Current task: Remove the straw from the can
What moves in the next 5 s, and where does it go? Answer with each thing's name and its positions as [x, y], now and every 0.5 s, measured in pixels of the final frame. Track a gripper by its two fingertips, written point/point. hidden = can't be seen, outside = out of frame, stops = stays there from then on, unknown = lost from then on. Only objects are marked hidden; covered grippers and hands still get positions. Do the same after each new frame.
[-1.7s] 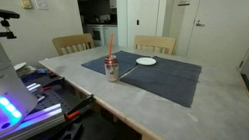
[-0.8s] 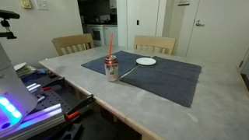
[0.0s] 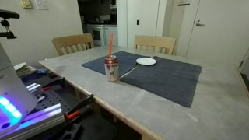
gripper: [114, 4]/[103, 4] [114, 10]/[103, 9] [100, 21]/[93, 20] [112, 20]/[106, 21] [114, 20]/[108, 21] [115, 26]/[110, 27] [112, 34]/[107, 33] [110, 38]/[105, 36] [115, 39]/[110, 37] [114, 41]/[112, 40] [117, 42]/[117, 42]

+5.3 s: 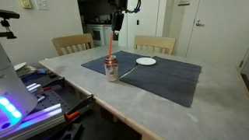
orange straw: [110, 57] [109, 57] [107, 57] [107, 58] [106, 58] [106, 59] [105, 58] [105, 58] [105, 58] [104, 58] [101, 60]
pink soda can: [112, 69] [112, 68] [110, 68] [109, 68] [107, 69] [106, 70] [106, 70] [106, 70] [106, 70] [106, 70] [106, 72]
gripper: [117, 40]/[116, 40] [115, 37]/[113, 38] [111, 36]/[108, 36] [112, 35]/[110, 36] [112, 33]/[110, 34] [109, 34]/[108, 35] [107, 39]/[107, 40] [105, 45]/[106, 45] [102, 48]/[104, 48] [100, 51]/[102, 51] [97, 53]/[97, 53]

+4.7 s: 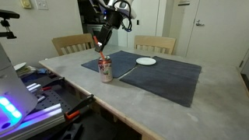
orange straw: [103, 58] [100, 62] [100, 62] [105, 58] [108, 48] [109, 36] [107, 25] [105, 25] [107, 34] [106, 40] [111, 50]
pink soda can: [105, 70] [106, 73] [106, 73] [110, 72] [113, 71] stops
gripper: [99, 52]/[100, 52] [96, 53]/[96, 53] [95, 53]/[96, 53] [101, 50]/[101, 50] [105, 41]/[105, 41] [105, 26]/[105, 26] [102, 14]/[102, 14] [102, 18]/[102, 18] [104, 30]/[104, 31] [100, 38]/[100, 38] [108, 40]/[108, 39]

